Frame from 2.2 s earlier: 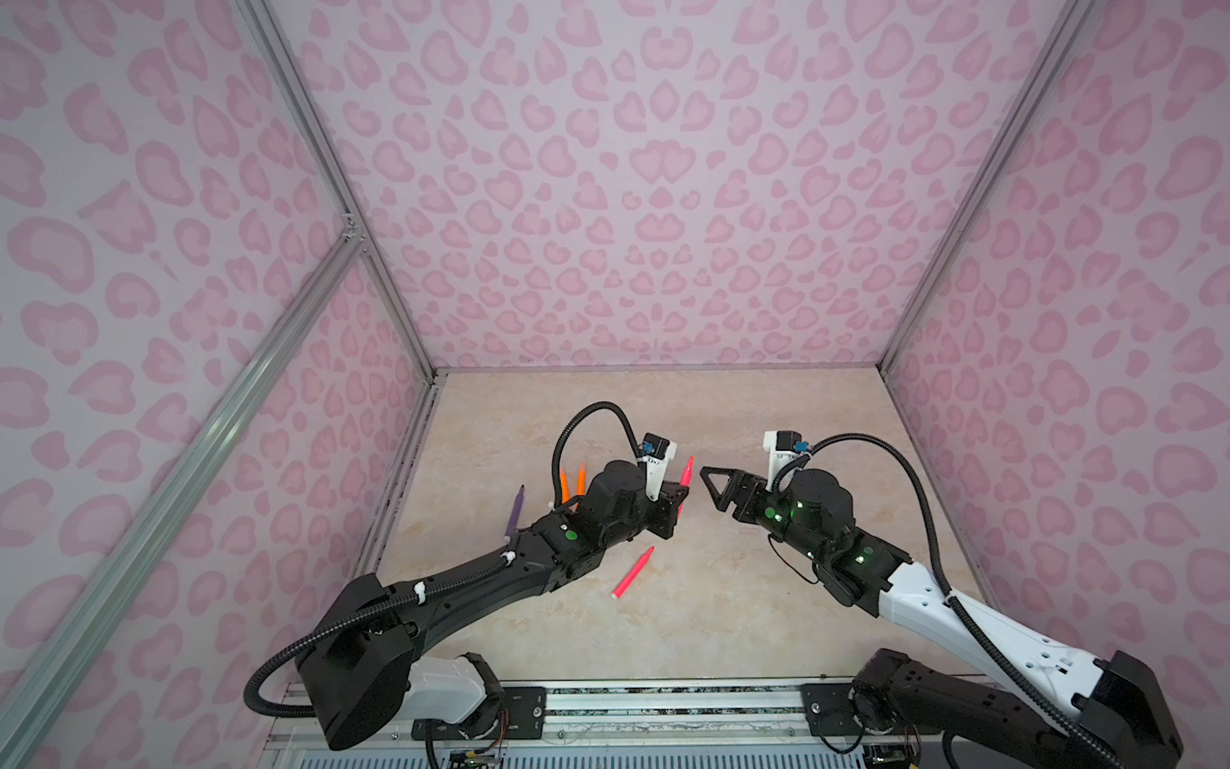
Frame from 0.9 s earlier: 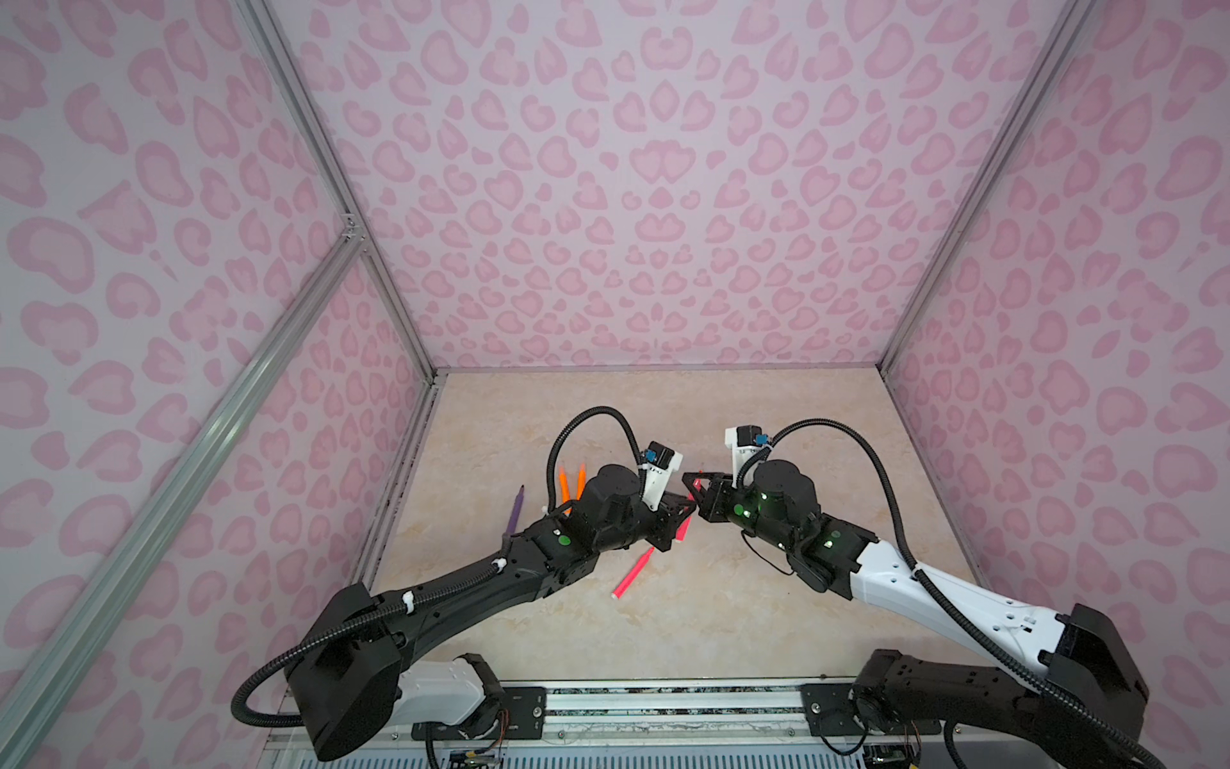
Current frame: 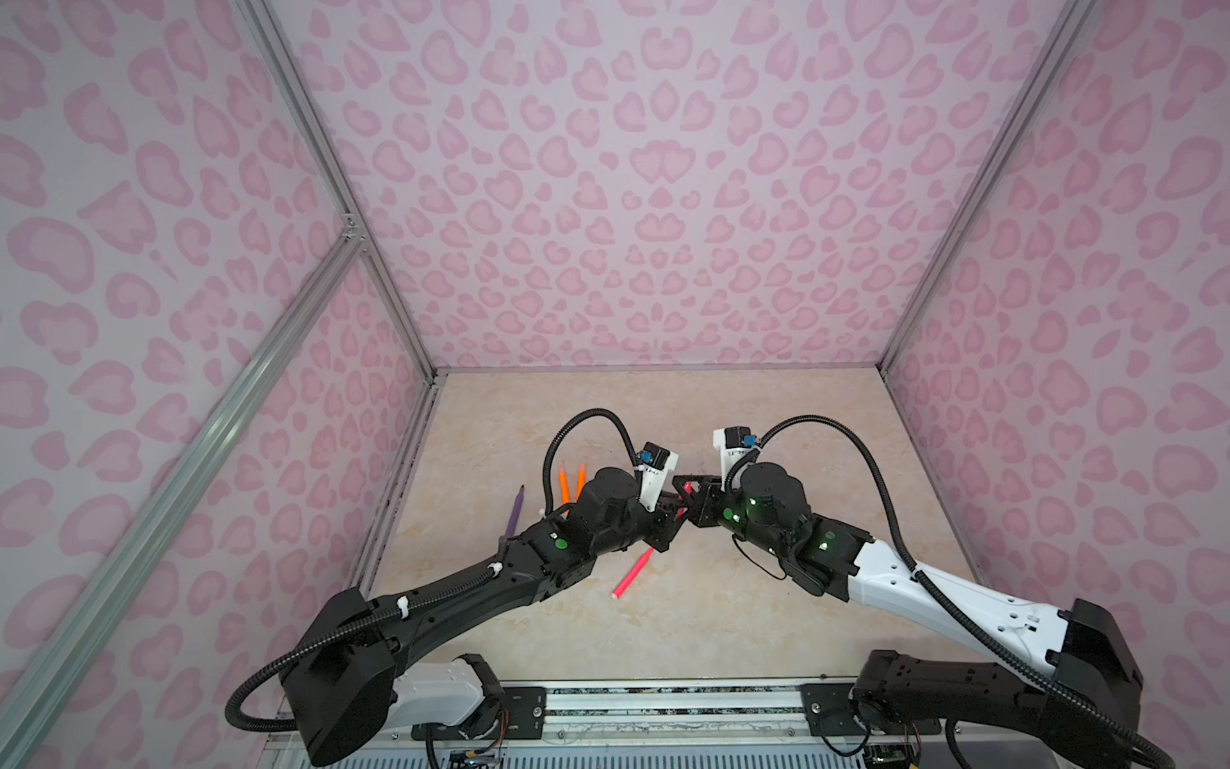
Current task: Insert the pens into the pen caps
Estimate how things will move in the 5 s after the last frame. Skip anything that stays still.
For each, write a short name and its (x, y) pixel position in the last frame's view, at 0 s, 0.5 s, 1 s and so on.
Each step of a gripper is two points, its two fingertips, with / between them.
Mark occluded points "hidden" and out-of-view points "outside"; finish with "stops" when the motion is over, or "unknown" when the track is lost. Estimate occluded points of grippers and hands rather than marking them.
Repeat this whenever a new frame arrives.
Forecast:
pink pen: (684, 508) (682, 511) (659, 492) (644, 489) stops
robot's left gripper: (683, 500)/(694, 506) (687, 504)/(688, 505) (662, 487)/(666, 489) (643, 485)/(648, 486) stops
robot's right gripper: (674, 480)/(678, 480) (672, 480)/(677, 480) (711, 471)/(742, 475) (743, 477)/(767, 483) (724, 495)/(745, 495) (730, 514)/(746, 513) (731, 517)/(745, 515) (736, 515)/(749, 514) (741, 508)/(750, 507) (734, 498)/(744, 498) (724, 497)/(741, 497)

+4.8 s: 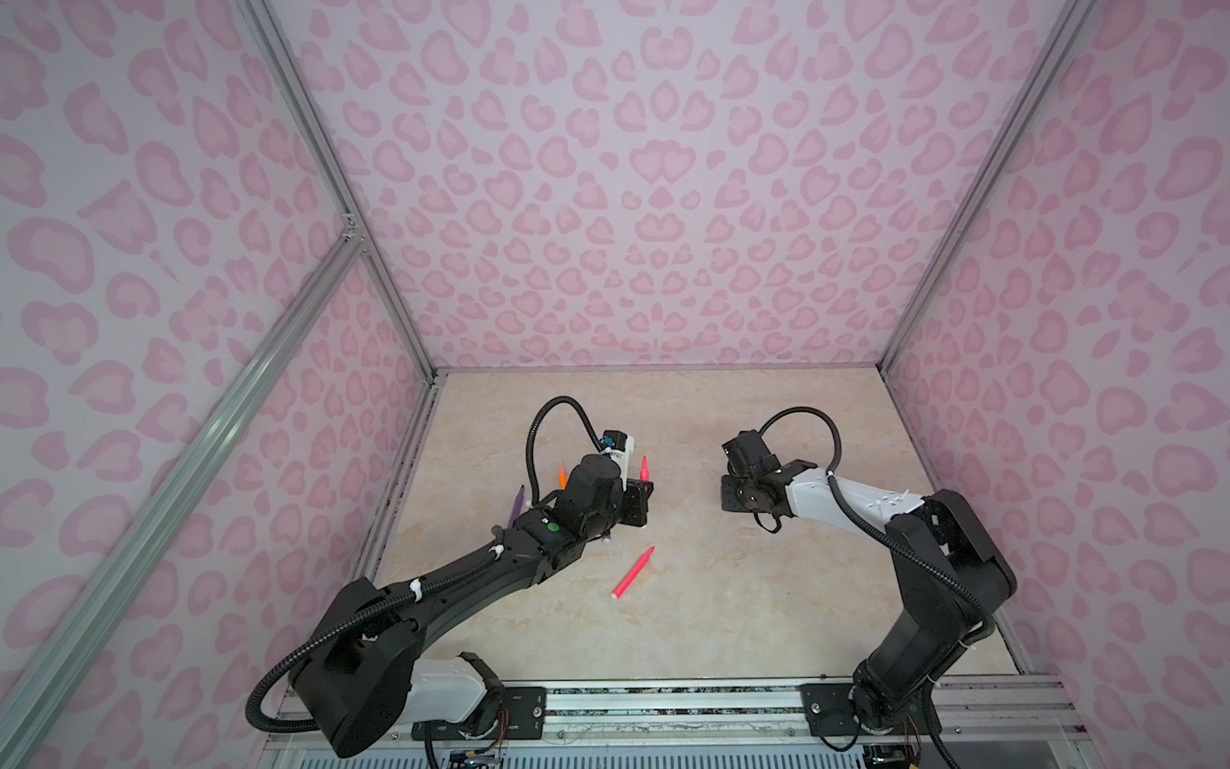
pink pen: (644, 488) (644, 488) (644, 488) (644, 488) (644, 488) (652, 494) (690, 517) (720, 536) stops
robot's left gripper: (647, 486)/(651, 486) (648, 486)/(652, 487) (648, 486)/(652, 487) (648, 487)/(653, 487) (648, 487)/(653, 487) (650, 487)/(654, 488) (709, 520)/(713, 523) (729, 537)/(733, 541) stops
robot's right gripper: (729, 495)/(744, 496) (721, 500)/(737, 500) (720, 499)/(733, 500) (722, 497)/(732, 498) (720, 499)/(732, 500) (725, 497)/(730, 498) (756, 485)/(761, 486) (776, 484)/(780, 486) (757, 480)/(760, 481) (753, 486)/(756, 487) (747, 487)/(750, 488)

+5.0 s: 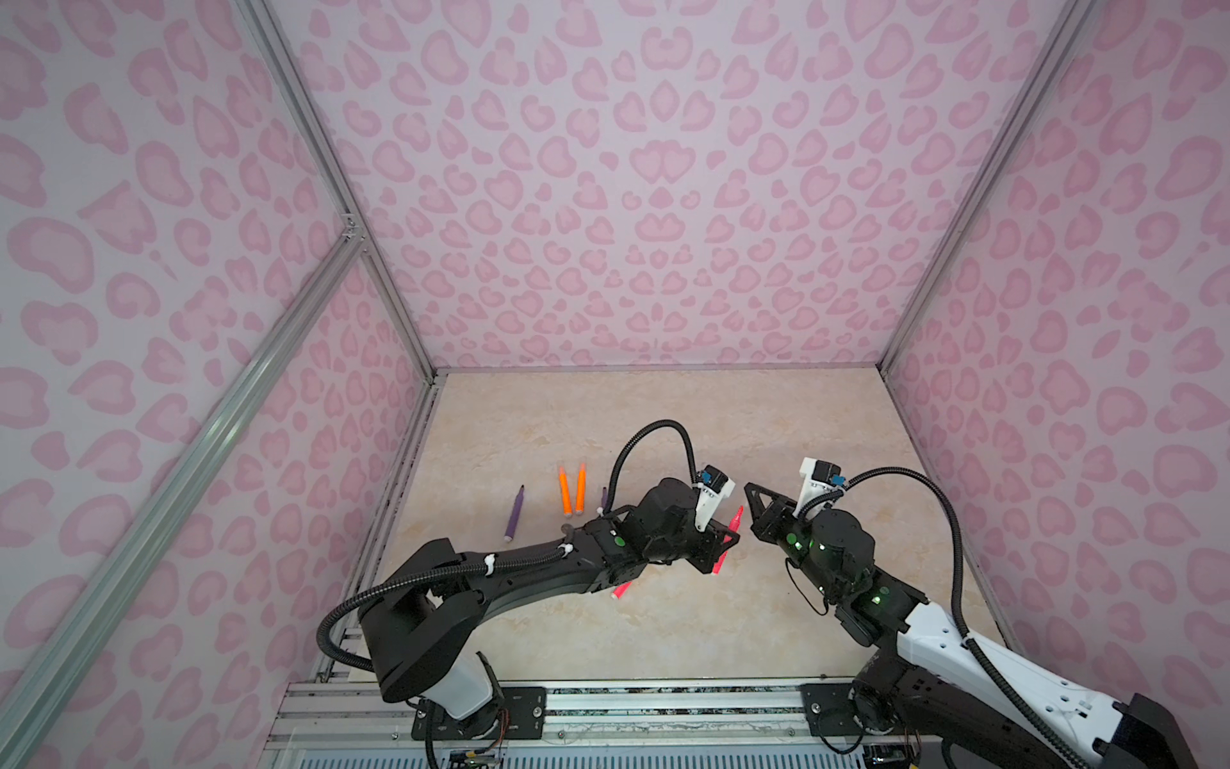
pink pen: (728, 540) (730, 542) (726, 542) (717, 539) (707, 537) (699, 536) (696, 533) (697, 526) (692, 530) (688, 534) (673, 540)
robot's left gripper: (734, 537)/(738, 539) (735, 538)/(739, 541) (735, 537)/(738, 540) (726, 530)/(730, 533) (714, 528)/(718, 530) (705, 526)/(708, 529) (703, 522)/(706, 524) (709, 515)/(712, 518) (709, 517)/(713, 519) (694, 521)/(697, 523) (672, 520)/(675, 521)
robot's right gripper: (747, 487)/(750, 488) (745, 486)/(749, 488) (743, 486)/(747, 487) (732, 491)/(735, 492) (716, 492)/(720, 493) (708, 492)/(711, 493) (703, 487)/(710, 488) (697, 469)/(709, 472) (700, 471)/(703, 472) (685, 480)/(689, 481) (662, 481)/(666, 481)

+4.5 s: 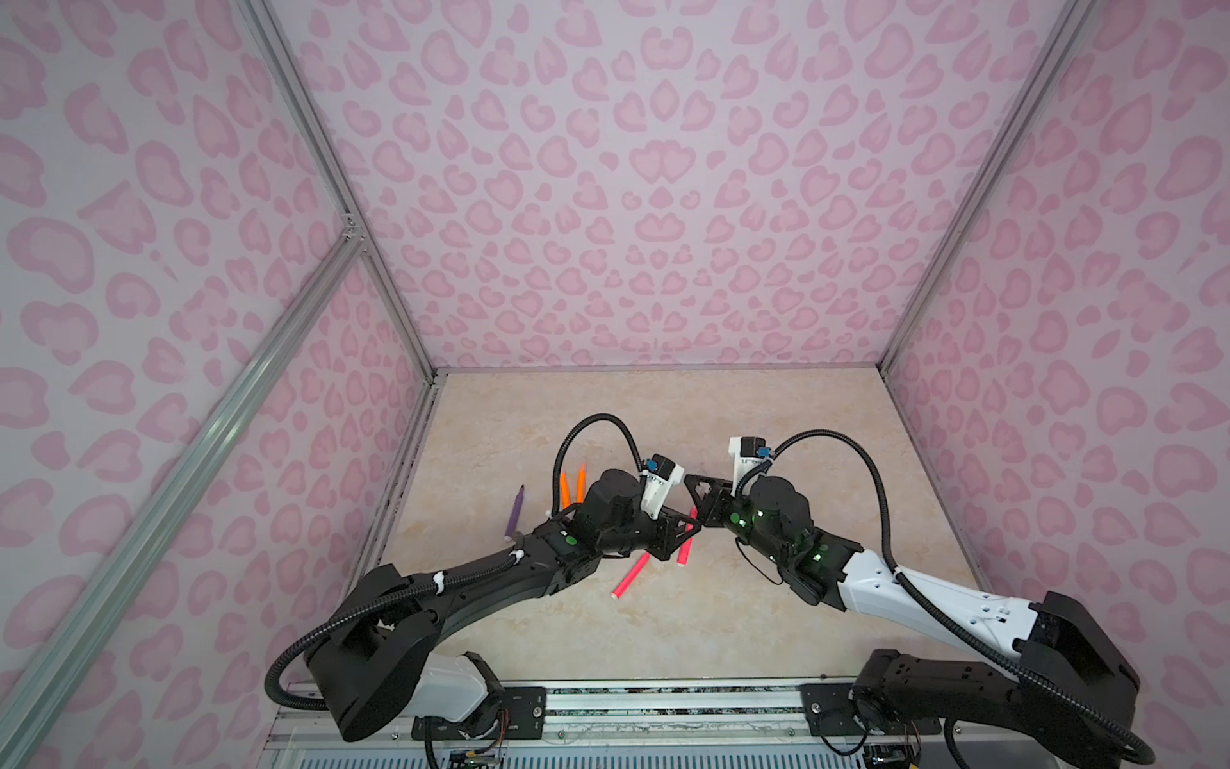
pink pen: (688, 534) (673, 540) (658, 546) (637, 532) (609, 497) (590, 499) stops
purple pen: hidden hidden hidden hidden (605, 513) (605, 513) (615, 514) (626, 515) (651, 515) (663, 515) (661, 515)
robot's left gripper: (694, 521)/(697, 523) (672, 520)/(675, 521) (656, 525)/(660, 526) (664, 526)/(667, 528) (607, 485)/(613, 485) (580, 492)/(585, 491) (592, 493)/(597, 493) (597, 499)/(602, 499) (594, 499)/(606, 497) (607, 491)/(624, 491) (624, 544)/(638, 549)
robot's right gripper: (685, 480)/(689, 481) (662, 481)/(666, 481) (648, 490)/(653, 491) (665, 490)/(670, 491) (727, 490)/(757, 502) (776, 490)/(804, 505) (759, 493)/(789, 506) (761, 488)/(791, 501) stops

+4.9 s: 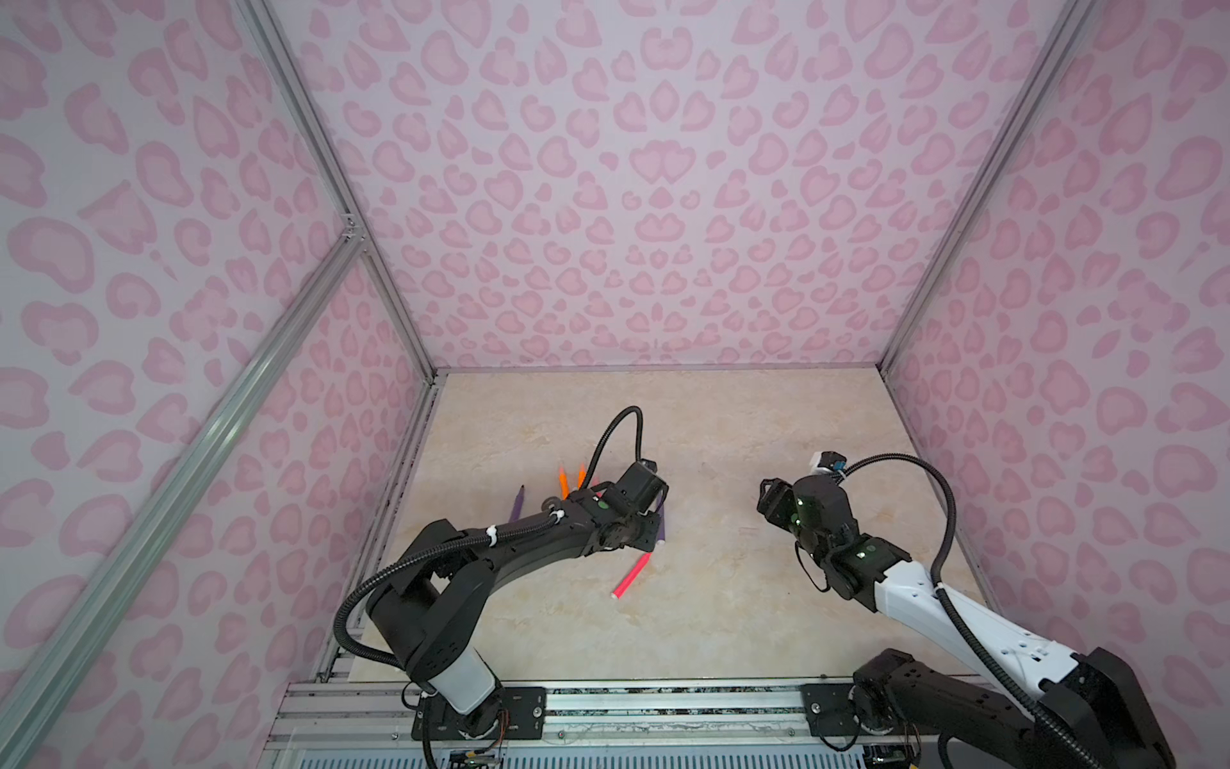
pink pen: (632, 571) (636, 574) (639, 576) (642, 579) (644, 581) (662, 554) (682, 514) (682, 521) stops
robot's left gripper: (635, 525)/(650, 530) (619, 568)/(634, 575) (615, 562)/(633, 570) (635, 579)/(650, 590) (641, 577)/(653, 586) (655, 561)/(657, 563) (679, 521)/(683, 523) (684, 518)/(688, 520) stops
robot's right gripper: (763, 483)/(793, 498) (771, 483)/(801, 498) (781, 487)/(811, 503) (777, 490)/(807, 505) (779, 489)/(809, 504) (780, 490)/(810, 505) (710, 493)/(741, 497) (683, 496)/(706, 499) (680, 496)/(693, 498) stops

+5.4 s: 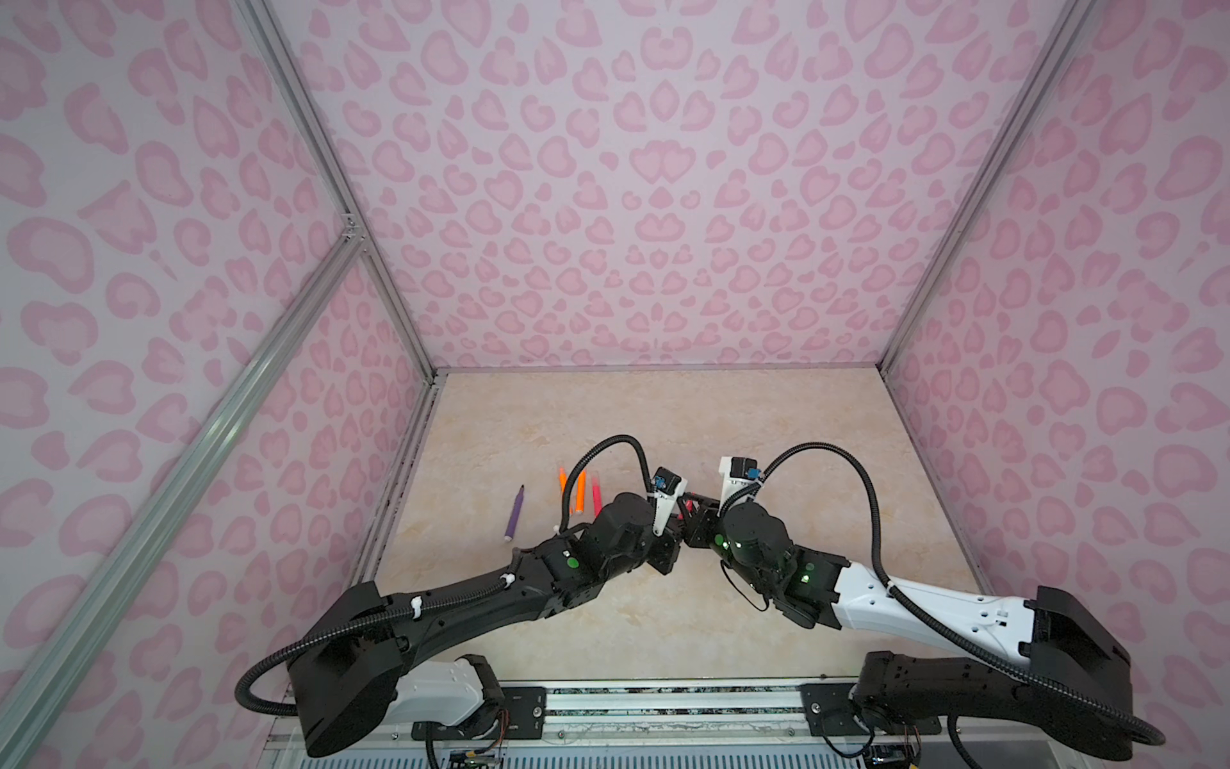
pink pen: (680, 527) (648, 510) (628, 500) (630, 499) (633, 485) (644, 488) (640, 494) stops
robot's left gripper: (686, 522)/(688, 524) (642, 496)/(647, 498) (630, 495)/(635, 496) (632, 497)/(637, 497) (641, 477)/(645, 478) (648, 482)/(653, 482) (643, 488)/(648, 487) stops
robot's right gripper: (678, 496)/(683, 497) (690, 489)/(721, 496) (745, 482)/(777, 498) (749, 487)/(777, 501) (737, 503)/(765, 513) (746, 521)/(774, 532) (744, 526)/(771, 536) (738, 524)/(768, 533) (738, 529)/(769, 536) (753, 537)/(778, 544) (766, 542)/(790, 549)

